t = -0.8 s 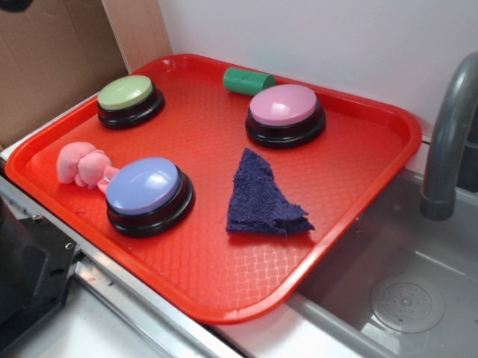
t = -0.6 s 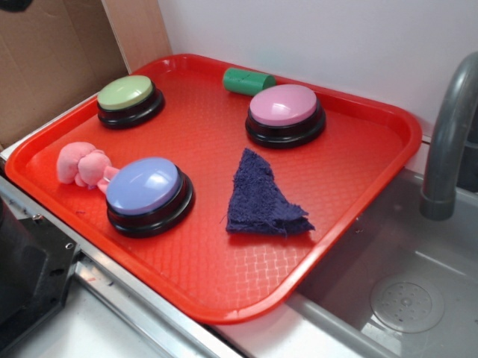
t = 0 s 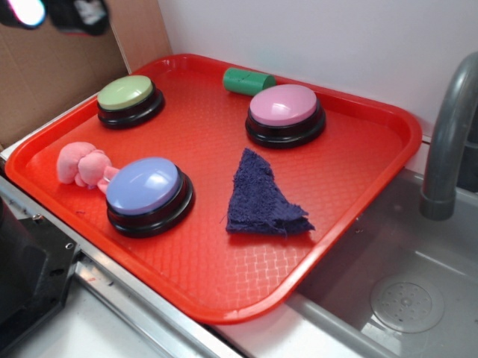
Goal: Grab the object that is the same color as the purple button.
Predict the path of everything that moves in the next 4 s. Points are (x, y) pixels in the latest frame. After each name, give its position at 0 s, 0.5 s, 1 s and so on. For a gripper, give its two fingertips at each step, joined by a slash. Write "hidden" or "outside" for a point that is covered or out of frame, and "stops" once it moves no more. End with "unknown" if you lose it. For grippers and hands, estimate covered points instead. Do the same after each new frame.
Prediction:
dark purple cloth: (261, 201) (260, 201) (257, 202) (254, 203) (251, 204) (247, 202) (246, 198) (235, 165) (202, 95)
robot's right gripper: (51, 35)/(103, 36) (178, 113)/(245, 103) (231, 171)/(296, 156) (231, 188)/(293, 174) (221, 193)/(268, 181) (228, 186)/(257, 178) (238, 175)/(256, 173) (228, 158)/(245, 158) (200, 44)/(216, 46)

